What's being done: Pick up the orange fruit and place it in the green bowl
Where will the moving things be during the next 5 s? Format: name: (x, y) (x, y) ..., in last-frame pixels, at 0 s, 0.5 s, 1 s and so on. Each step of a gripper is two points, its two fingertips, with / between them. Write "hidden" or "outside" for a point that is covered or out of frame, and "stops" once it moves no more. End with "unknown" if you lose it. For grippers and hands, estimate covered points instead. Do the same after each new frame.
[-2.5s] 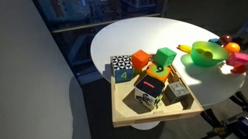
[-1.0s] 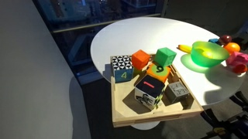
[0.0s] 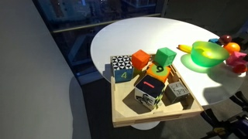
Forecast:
small red-orange fruit: (239, 69) (239, 69) (239, 69) (239, 69) (239, 69) (241, 67) (243, 65) (246, 57) (243, 44) hidden hidden
black robot gripper: (244, 59)/(246, 66) (241, 58)/(246, 66) (238, 61)/(246, 68) (235, 64)/(246, 70) (233, 66)/(246, 72) (234, 66)/(246, 71) (238, 64)/(246, 68) (241, 54)/(246, 59) (237, 42)/(246, 47) (227, 36)/(240, 40) (220, 33)/(236, 37)

